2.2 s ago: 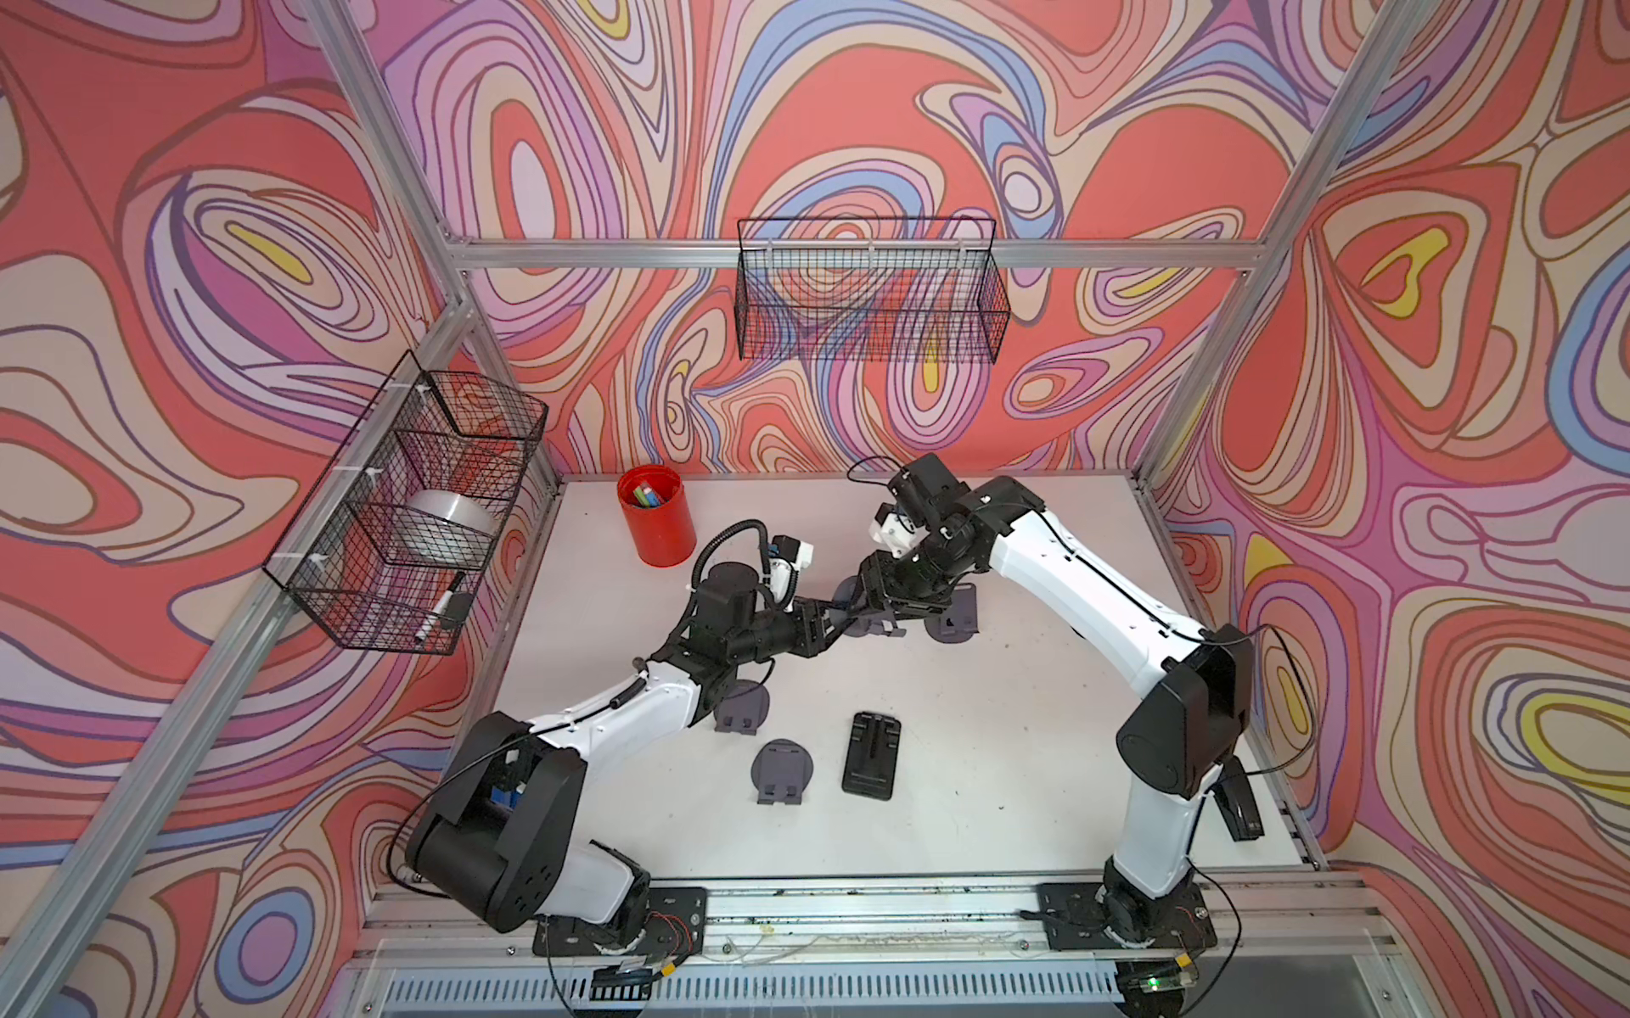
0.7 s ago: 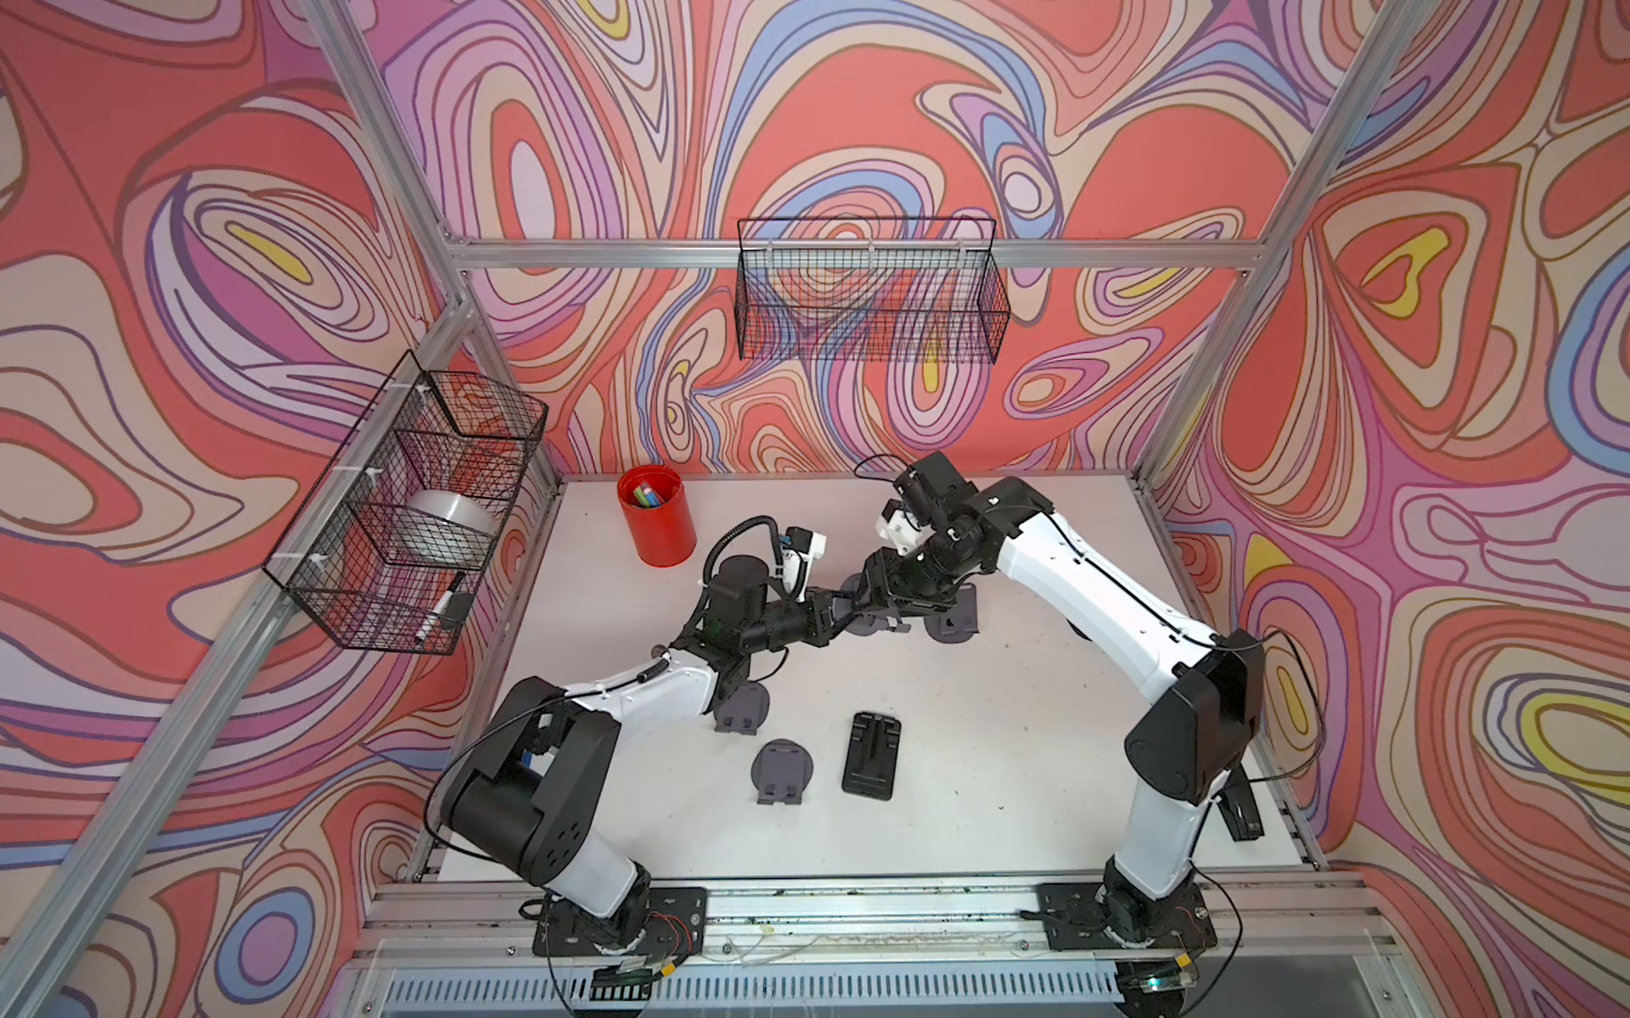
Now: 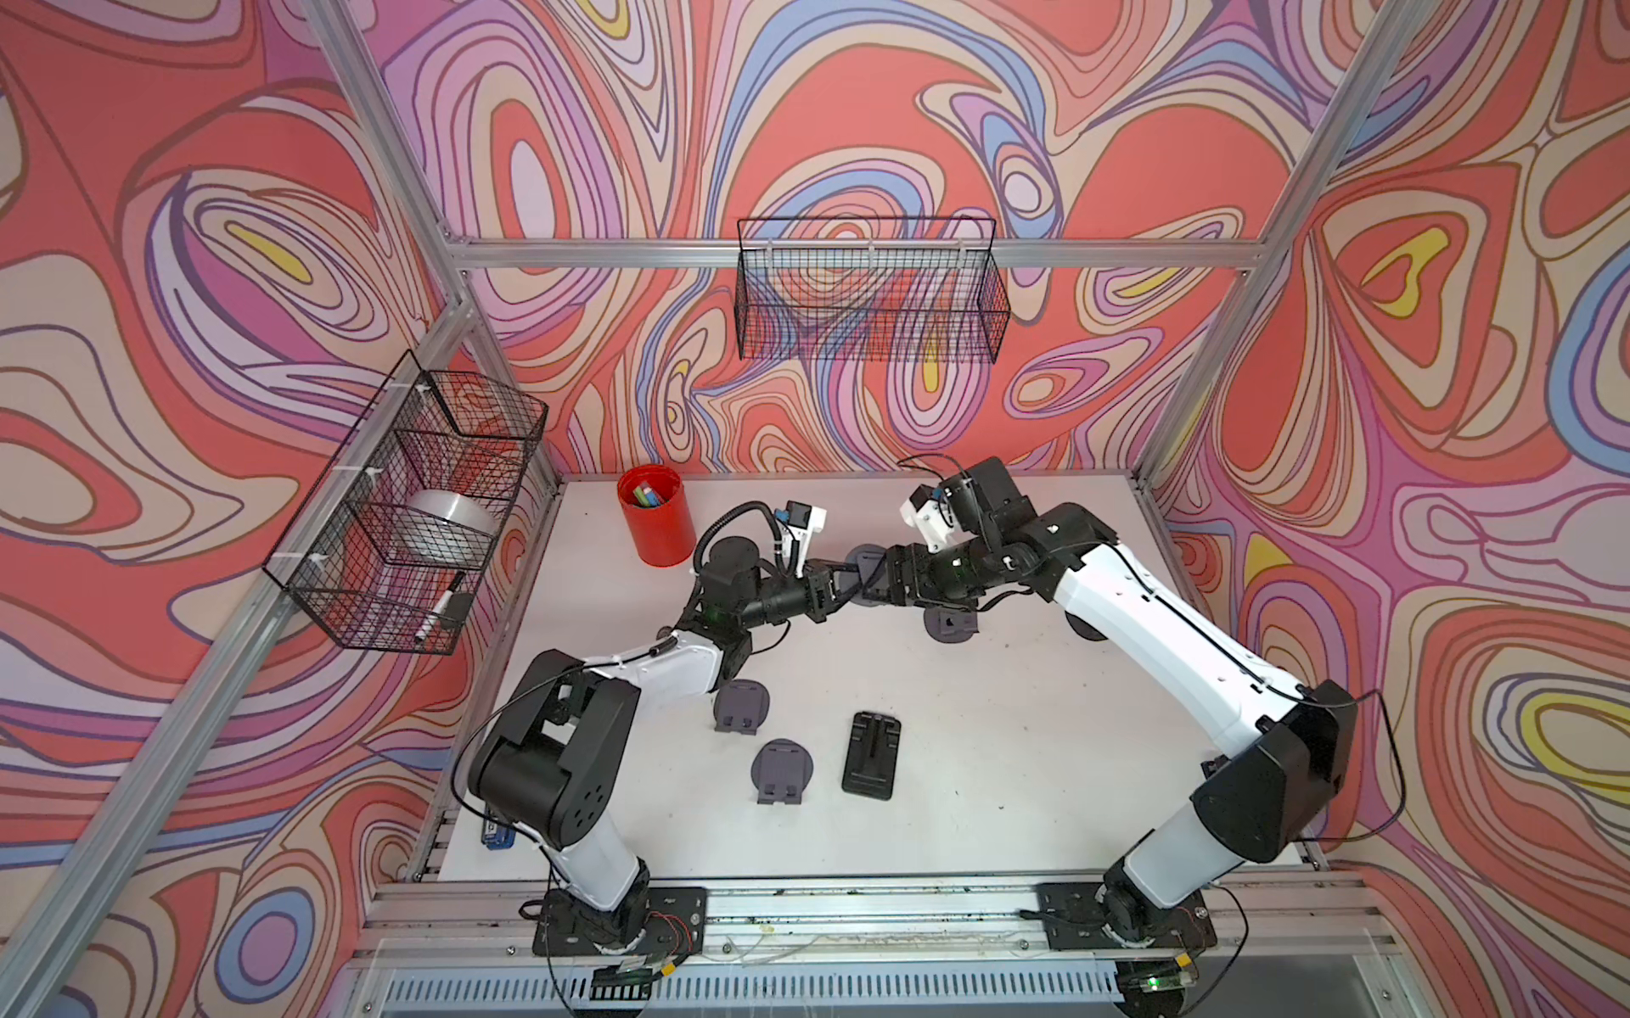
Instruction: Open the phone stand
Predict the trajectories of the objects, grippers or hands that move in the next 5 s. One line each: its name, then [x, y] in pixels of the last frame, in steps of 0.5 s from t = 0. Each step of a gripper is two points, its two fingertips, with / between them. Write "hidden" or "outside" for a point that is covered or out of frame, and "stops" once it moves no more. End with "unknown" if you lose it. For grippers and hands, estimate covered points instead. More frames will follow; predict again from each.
grey folding phone stand: [868, 575] [872, 564] [878, 566] [881, 565] [884, 560] [886, 552] [894, 552] stops
robot's left gripper: [873, 574]/[873, 574] [866, 556]/[866, 557] [885, 570]/[885, 570] [884, 562]/[885, 563] [885, 556]/[886, 556] [889, 548]/[890, 549] [895, 548]/[896, 549] stops
robot's right gripper: [865, 593]/[908, 600] [902, 556]/[916, 561] [894, 543]/[901, 548] [894, 540]/[901, 544] [896, 541]/[902, 544] [895, 537]/[898, 539] [898, 533]/[899, 534] [900, 530]/[901, 531] [910, 527]/[910, 527] [914, 537]/[919, 536] [906, 546]/[912, 544]

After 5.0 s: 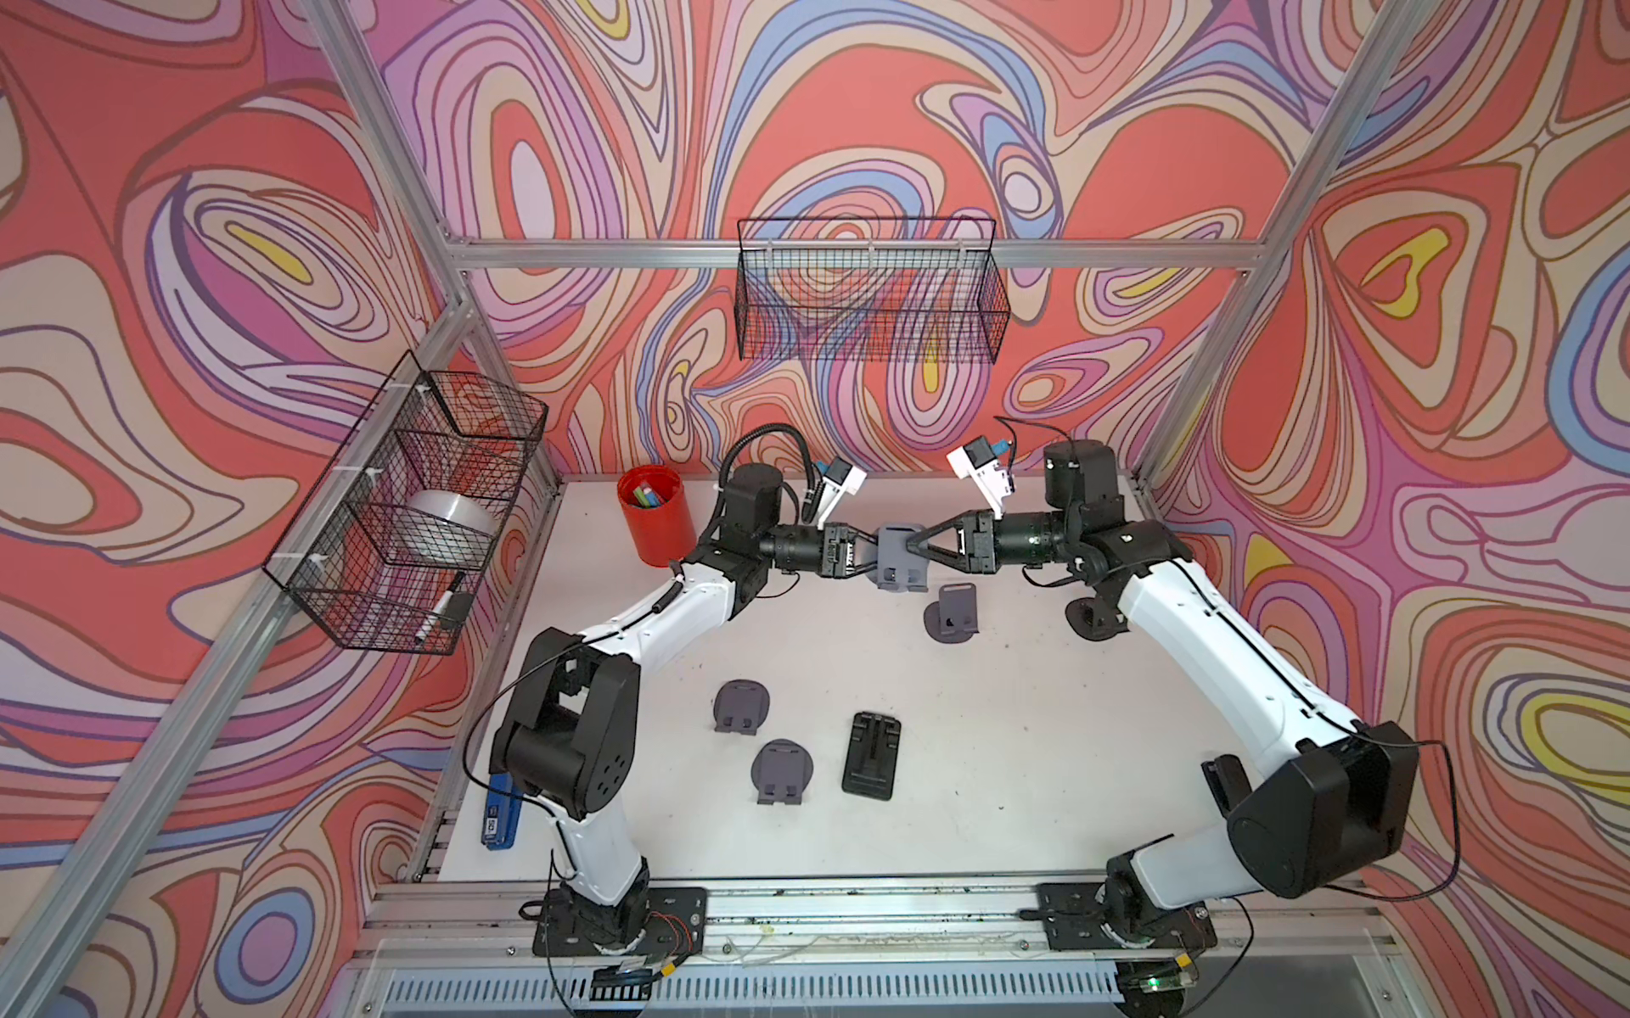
grey folding phone stand: [899, 557] [899, 556] [899, 556] [896, 559] [893, 563] [892, 563] [894, 557] [884, 561] [876, 561] [868, 558] [860, 555]
robot's left gripper: [900, 557]/[901, 557] [903, 555]/[904, 556] [904, 555]/[904, 555] [905, 561]/[905, 561] [900, 563]/[900, 563] [899, 561]/[899, 560] [896, 554]/[897, 554] [884, 562]/[884, 562] [871, 560]/[871, 560] [863, 563]/[864, 563] [850, 550]/[851, 550]
robot's right gripper: [906, 546]/[912, 544] [901, 550]/[903, 549] [901, 549]/[901, 549] [900, 558]/[900, 557] [895, 568]/[896, 567] [897, 570]/[898, 569] [897, 578]/[908, 560] [893, 555]/[913, 539] [896, 530]/[916, 537] stops

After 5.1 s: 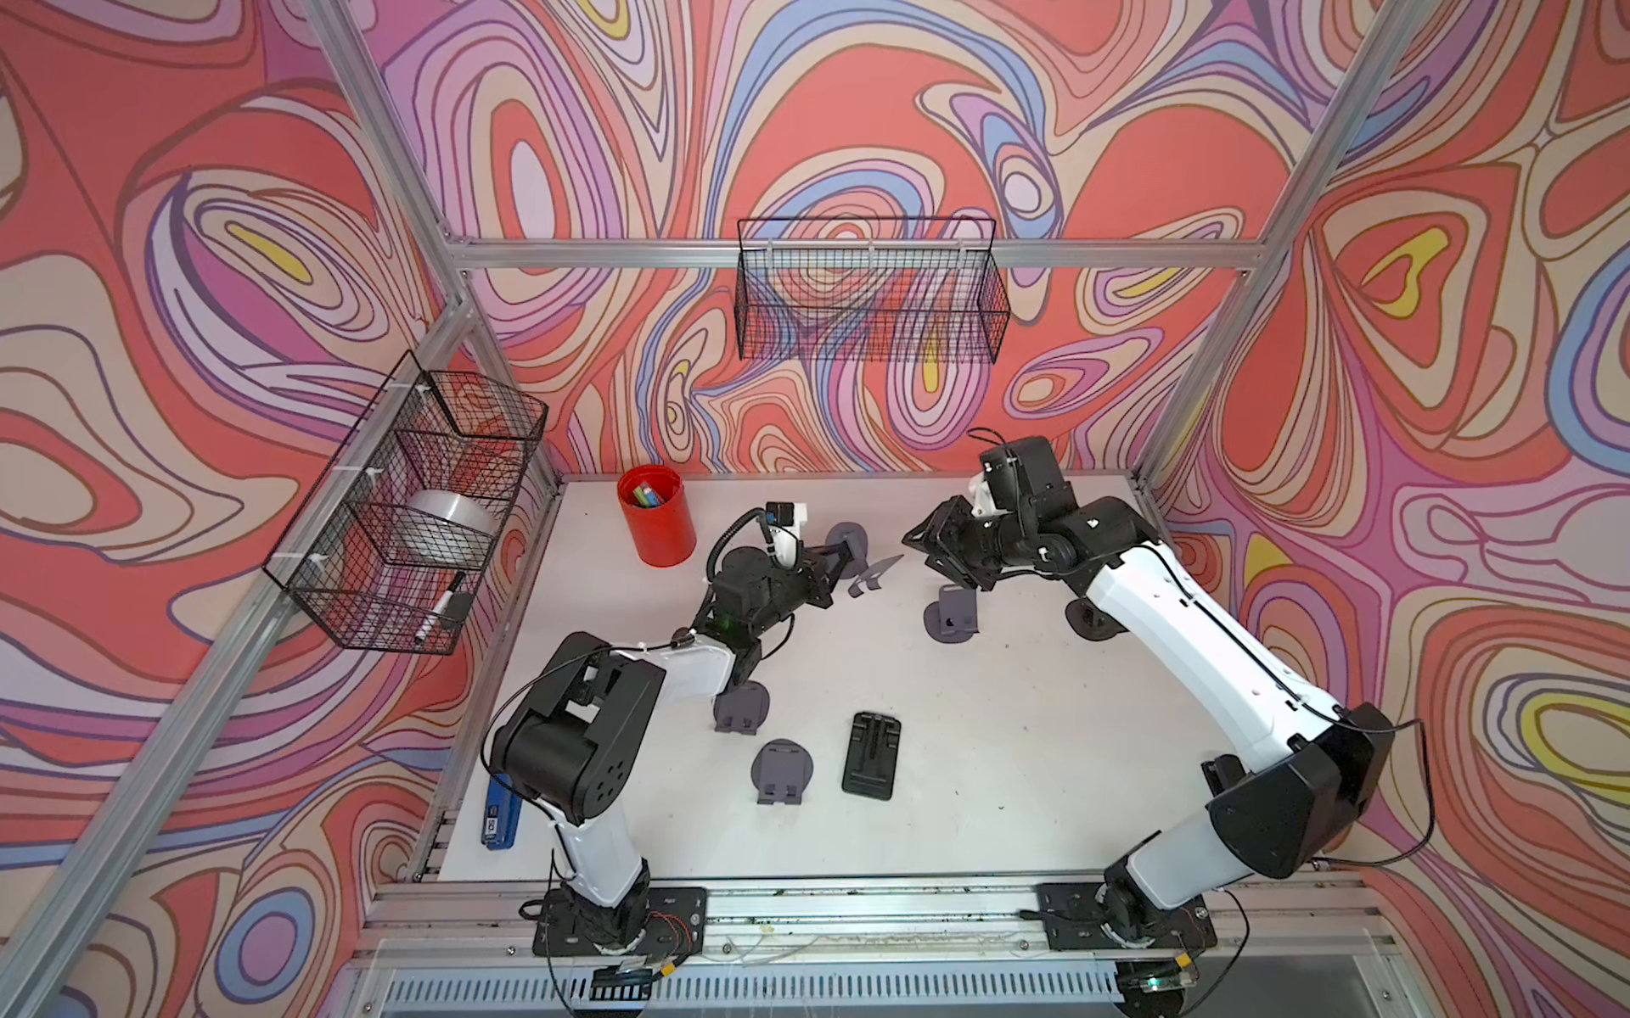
grey folding phone stand: [858, 555] [873, 575] [881, 588] [879, 588] [875, 594] [867, 599] stops
robot's left gripper: [850, 548]/[851, 548] [875, 558]/[876, 558] [871, 609]/[872, 609] [870, 579]/[871, 579] [865, 594]/[866, 593] [861, 601]/[863, 599] [845, 608]/[854, 602] [833, 613]/[843, 606] [811, 614]/[822, 606] [769, 587]/[790, 580] [688, 624]/[718, 611]
robot's right gripper: [905, 539]/[926, 560] [908, 546]/[933, 550] [922, 528]/[948, 529] [928, 529]/[954, 530] [926, 525]/[952, 527] [923, 528]/[949, 529] [920, 528]/[945, 530] [916, 528]/[940, 530] [913, 535]/[938, 538] [882, 601]/[911, 604] [795, 700]/[843, 706]

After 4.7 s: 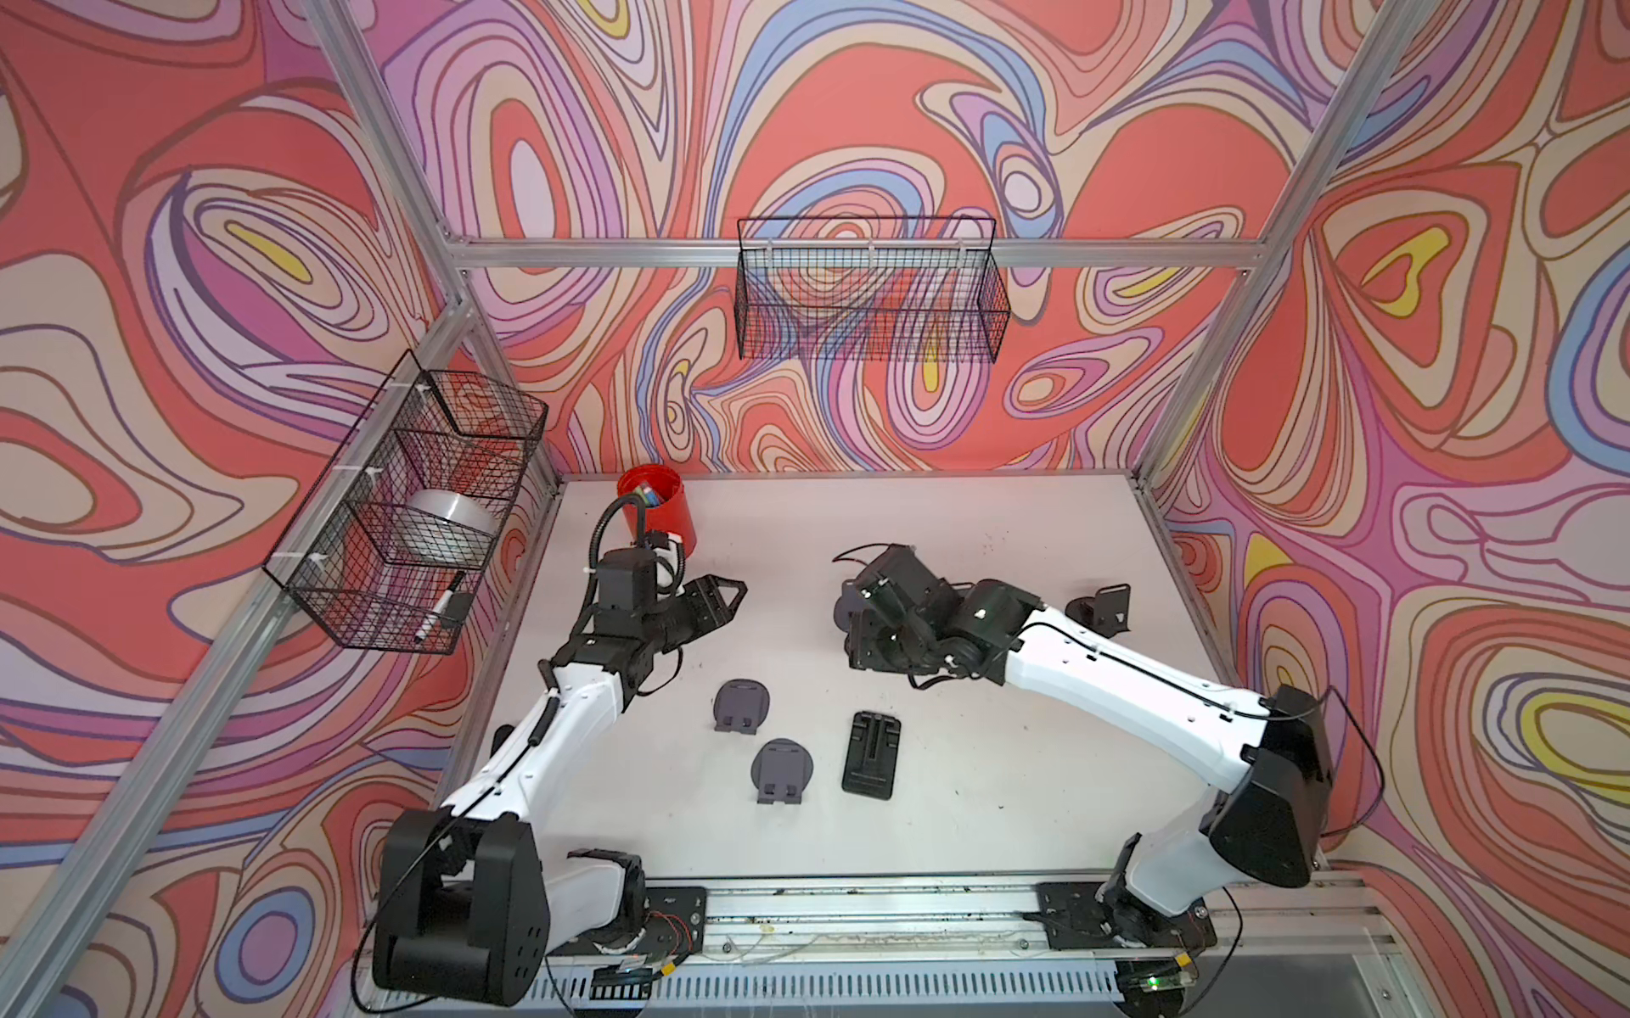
grey folding phone stand: [782, 771] [782, 771] [782, 771] [782, 771] [785, 771] [792, 756] [818, 683] [829, 650] [830, 643] stops
robot's left gripper: [719, 603]/[743, 591] [671, 639]/[707, 625] [660, 653]/[701, 639] [658, 654]/[699, 639] [656, 654]/[697, 639] [669, 655]/[705, 641] [728, 661]/[749, 649] [786, 653]/[797, 649] [795, 652]/[805, 649] [807, 659]/[819, 656] [815, 652]/[822, 649]
robot's right gripper: [846, 645]/[882, 649] [774, 730]/[824, 735] [761, 760]/[813, 764] [761, 766]/[810, 769] [766, 771]/[804, 773] [772, 755]/[811, 756] [800, 668]/[839, 670] [809, 644]/[846, 646] [812, 639]/[849, 642] stops

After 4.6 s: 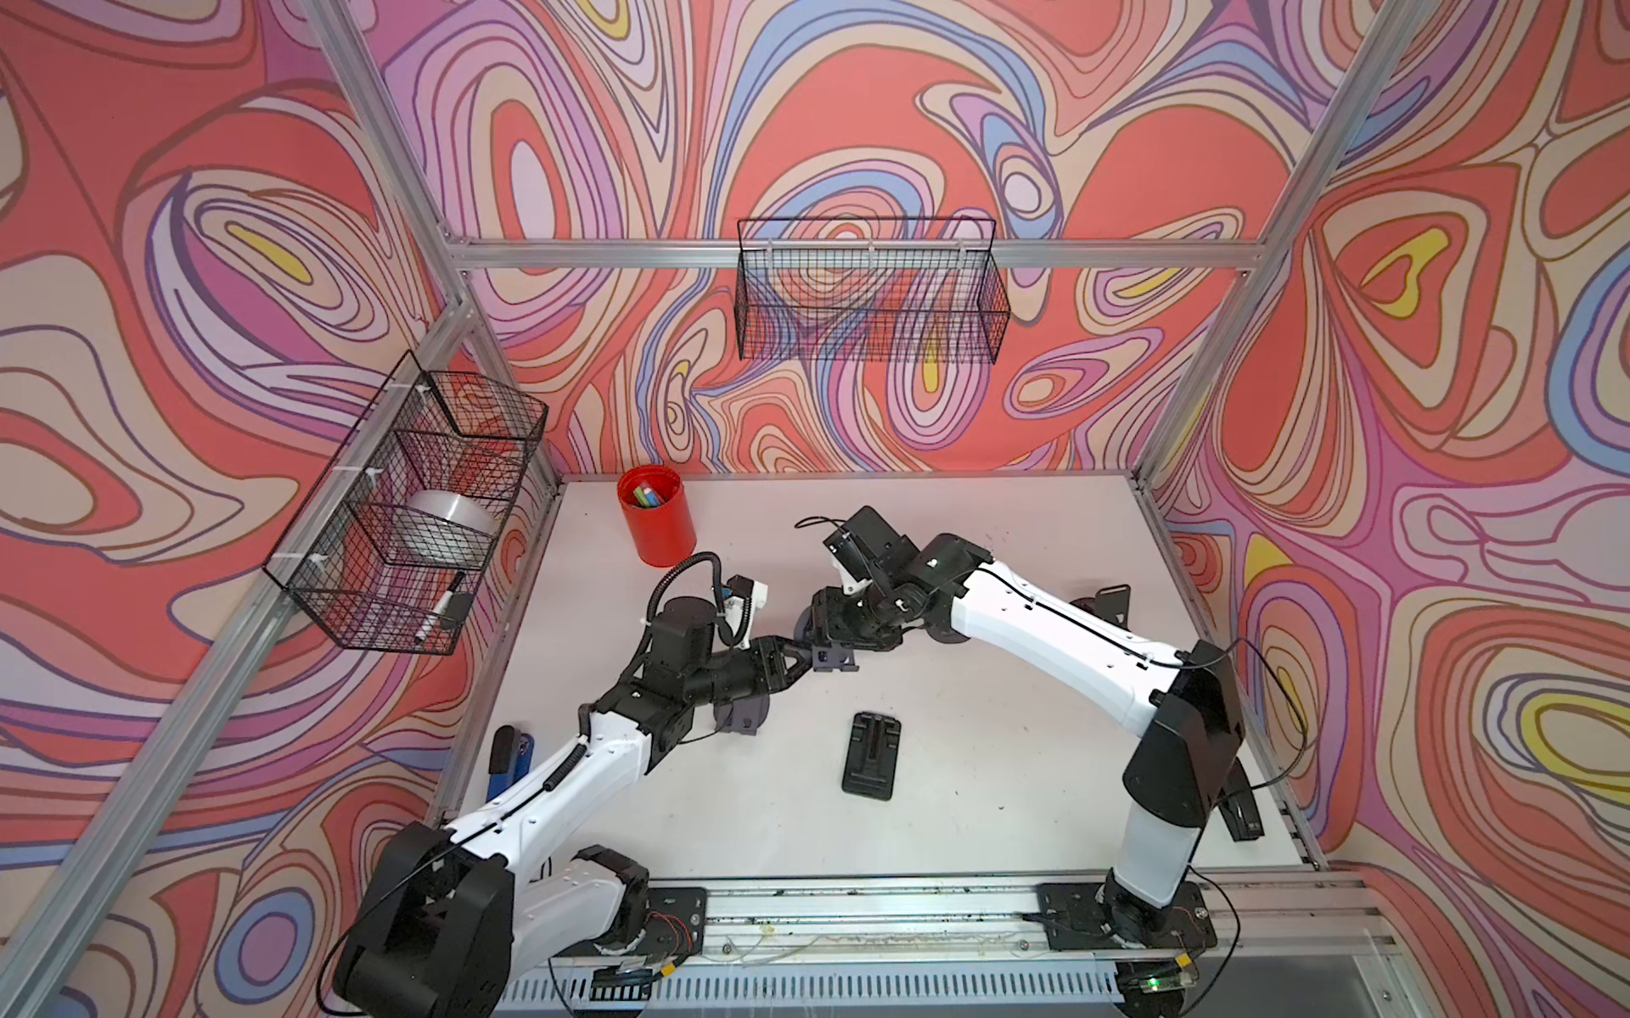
grey folding phone stand: [825, 639] [828, 631] [831, 622] [834, 617] [839, 620] [844, 622] [848, 624] [848, 623] [847, 618] [846, 614] [853, 604]
robot's left gripper: [808, 658]/[819, 655] [818, 648]/[822, 646] [822, 643]/[822, 643] [825, 634]/[825, 634] [822, 636]/[826, 637] [817, 637]/[827, 639] [823, 637]/[835, 639] [832, 633]/[843, 635] [837, 626]/[847, 626] [842, 616]/[843, 616] [846, 613]/[847, 613]
robot's right gripper: [807, 636]/[844, 639] [805, 629]/[841, 633] [805, 625]/[842, 629] [817, 617]/[853, 620] [823, 622]/[859, 623] [827, 623]/[862, 625] [831, 625]/[867, 627] [831, 625]/[868, 627] [829, 620]/[865, 623] stops

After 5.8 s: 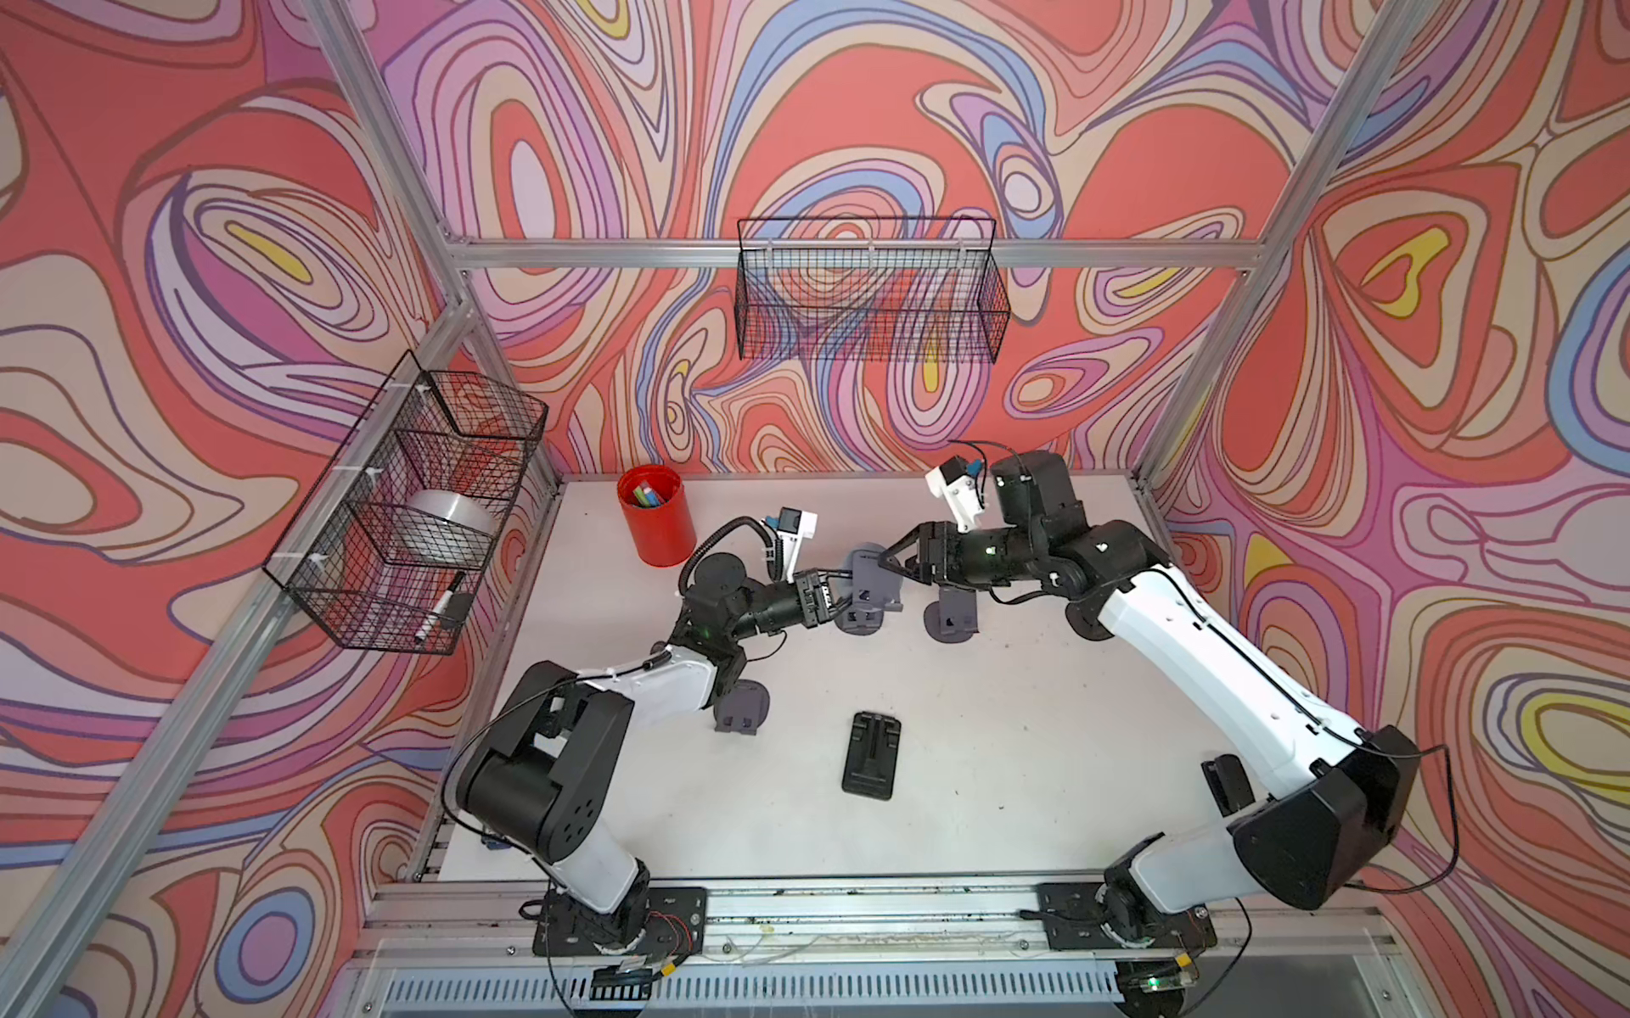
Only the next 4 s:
grey folding phone stand: [871, 578] [880, 556] [881, 544] [883, 542] [889, 549] stops
robot's left gripper: [875, 583]/[875, 583] [883, 557]/[884, 558] [889, 546]/[889, 546] [890, 541]/[890, 541] [893, 551]/[893, 550] stops
robot's right gripper: [881, 560]/[905, 566] [896, 533]/[907, 539] [889, 531]/[896, 535] [889, 524]/[891, 525] [898, 537]/[899, 536] [903, 550]/[904, 549] [904, 554]/[907, 549] [896, 549]/[900, 542] [881, 548]/[886, 540]

